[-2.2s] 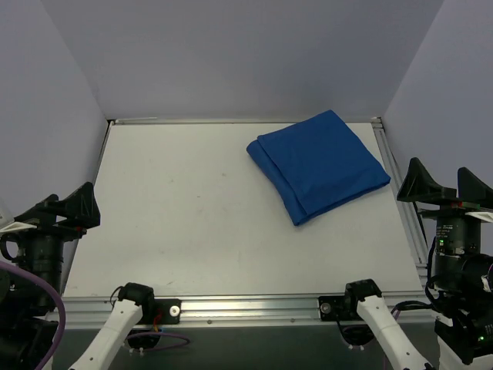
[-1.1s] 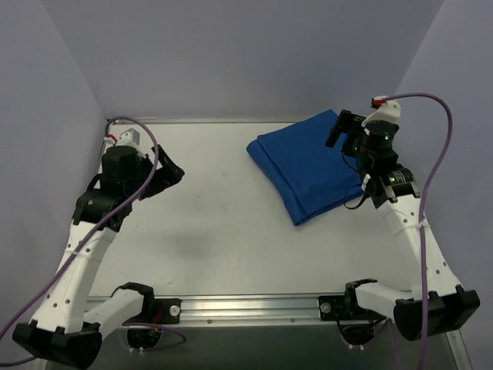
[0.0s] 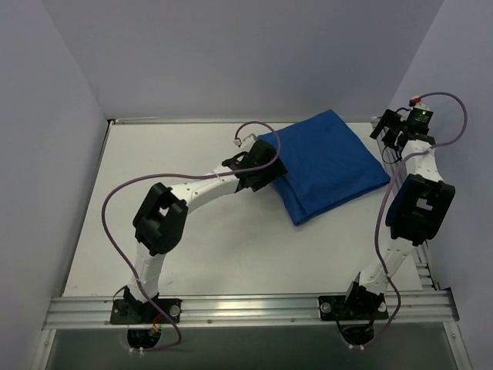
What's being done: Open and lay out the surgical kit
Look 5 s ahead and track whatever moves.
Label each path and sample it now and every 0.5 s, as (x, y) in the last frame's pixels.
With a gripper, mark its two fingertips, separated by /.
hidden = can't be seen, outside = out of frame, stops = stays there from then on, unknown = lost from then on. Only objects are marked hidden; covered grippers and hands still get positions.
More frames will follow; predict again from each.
blue surgical wrap: (318, 166) (318, 166) (317, 167) (302, 169) (270, 178) (256, 183) (252, 185) stops
left gripper: (286, 173)/(271, 152) (289, 176)/(276, 157) (285, 178)/(277, 164) (261, 179)/(258, 166) (224, 182)/(224, 169) (210, 186)/(211, 173) (207, 188)/(207, 175) (207, 186)/(208, 173) (200, 166)/(196, 135) (170, 179)/(156, 146) (152, 201)/(136, 171)
right gripper: (372, 137)/(387, 147) (359, 148)/(376, 156) (356, 150)/(366, 156) (340, 159)/(347, 163) (310, 175)/(319, 179) (298, 181)/(307, 186) (293, 183)/(303, 188) (291, 183)/(301, 188) (278, 178)/(297, 181) (227, 207)/(255, 180) (199, 220)/(220, 190)

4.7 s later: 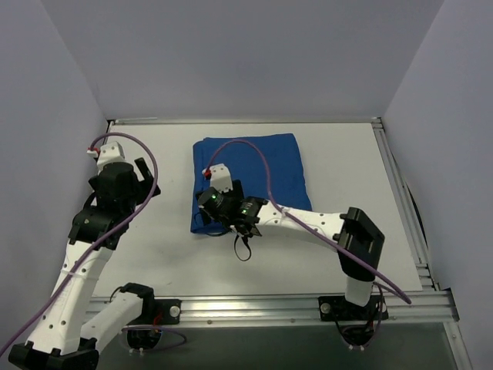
blue surgical wrap: (250, 184) (250, 184) (250, 184) (250, 184) (250, 184) (250, 182) (268, 178) (296, 185) (299, 185) stops
left gripper: (159, 192)/(140, 159) (151, 202)/(134, 173) (151, 200)/(132, 171) (151, 200)/(132, 171) (151, 201)/(132, 172) (150, 202)/(131, 173) (149, 204)/(130, 176) (151, 207)/(129, 180) (158, 206)/(141, 177) (181, 200)/(166, 170) (253, 191)/(223, 167)
right gripper: (205, 224)/(237, 183) (198, 219)/(216, 193) (200, 217)/(213, 196) (202, 213)/(208, 202) (223, 203)/(226, 198) (270, 183)/(273, 179) (358, 162)/(361, 158) (409, 165)/(416, 158) (409, 171)/(429, 155) (395, 162)/(428, 148) (359, 156)/(379, 169)

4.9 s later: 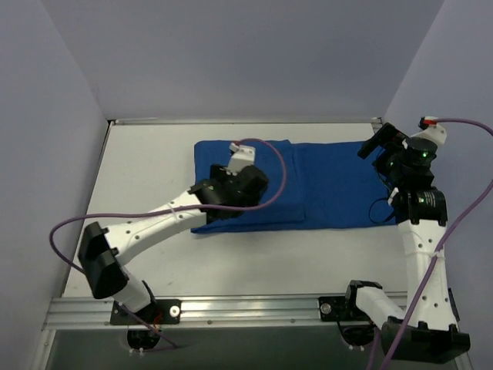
blue surgical wrap: (301, 185) (301, 185) (301, 185) (301, 185) (301, 185) (301, 185) (301, 185) (274, 186) (252, 188) stops
left gripper: (248, 190)/(217, 166) (292, 200)/(267, 179) (318, 208)/(300, 189) (316, 211)/(305, 194) (310, 210)/(306, 197) (303, 201)/(300, 193) (255, 170)/(251, 165) (142, 160)/(139, 156) (77, 173)/(68, 163) (92, 178)/(72, 171) (136, 167)/(111, 186)
right gripper: (360, 156)/(380, 169) (357, 160)/(377, 172) (355, 163)/(375, 175) (353, 165)/(373, 178) (352, 166)/(372, 179) (354, 165)/(374, 177) (354, 164)/(374, 177) (344, 168)/(365, 178) (335, 173)/(356, 181) (329, 172)/(349, 180) (328, 167)/(346, 177)

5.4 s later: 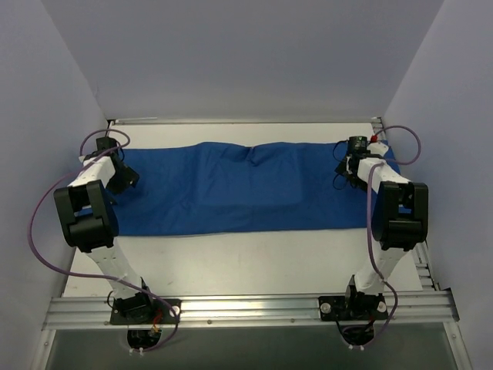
left gripper: (139, 178)/(116, 203) (137, 183)/(115, 210) (132, 186)/(110, 213) (139, 179)/(117, 206) (158, 164)/(136, 192) (149, 170)/(130, 199) (146, 163)/(128, 194) (157, 148)/(138, 179) (192, 130)/(170, 157) (201, 137)/(179, 160) (202, 138)/(182, 160)
right gripper: (337, 171)/(355, 187) (351, 181)/(370, 200) (370, 190)/(389, 212) (359, 186)/(378, 206) (329, 168)/(350, 185) (346, 172)/(367, 191) (345, 168)/(366, 186) (333, 164)/(353, 179) (302, 168)/(323, 174) (284, 178)/(306, 180) (283, 180)/(305, 182)

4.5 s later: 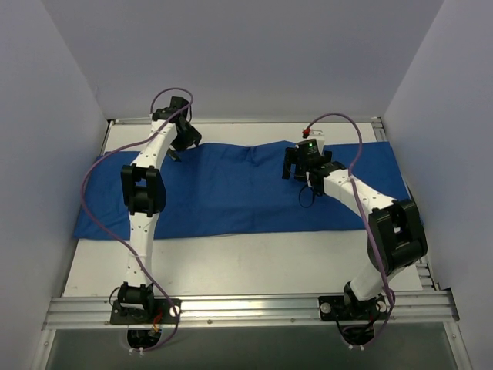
left gripper: (201, 137)/(180, 160) (202, 138)/(182, 160) (203, 140)/(185, 159) (199, 146)/(188, 157) (196, 148)/(190, 154) (196, 148)/(190, 153) (196, 148)/(190, 153) (196, 147)/(190, 153) (194, 145)/(189, 150) (192, 142)/(186, 147) (188, 138)/(183, 142)
right gripper: (284, 178)/(306, 180) (283, 180)/(305, 182) (283, 181)/(304, 183) (283, 181)/(305, 183) (288, 163)/(310, 168) (292, 139)/(314, 149) (287, 140)/(309, 152) (289, 143)/(306, 153) (296, 146)/(305, 151) (302, 145)/(306, 148) (304, 138)/(309, 141)

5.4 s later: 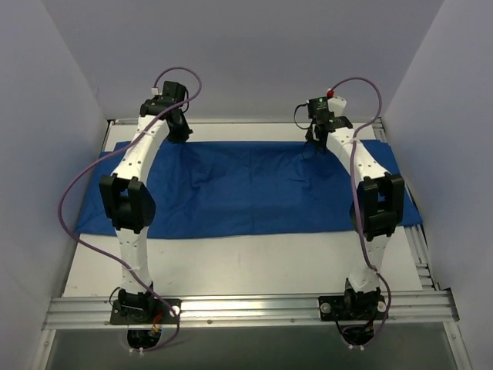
blue surgical wrap: (248, 189) (249, 193) (247, 212) (246, 226) (246, 232) (246, 232) (246, 232) (246, 232) (245, 231) (245, 220) (246, 205)
wire mesh tray: hidden (250, 177) (249, 178) (249, 179) (249, 179) (249, 179) (249, 179) (249, 179) (249, 179) (250, 170) (252, 157)
steel surgical instruments: hidden hidden (260, 188) (260, 189) (260, 189) (260, 189) (260, 189) (260, 189) (260, 189) (261, 180) (263, 167)
left gripper: (186, 139)/(181, 143) (167, 173)/(163, 176) (137, 232)/(133, 237) (144, 242)/(130, 232) (169, 218)/(144, 194) (182, 175)/(157, 185) (186, 176)/(159, 186) (181, 180)/(167, 186) (177, 181)/(173, 183) (179, 172)/(174, 174) (181, 159)/(176, 161)
right gripper: (308, 140)/(313, 143) (331, 157)/(334, 162) (374, 219)/(382, 222) (369, 229)/(383, 234) (334, 202)/(354, 211) (314, 175)/(335, 185) (321, 178)/(344, 190) (327, 180)/(341, 188) (332, 179)/(338, 184) (333, 169)/(338, 172) (333, 155)/(338, 159)

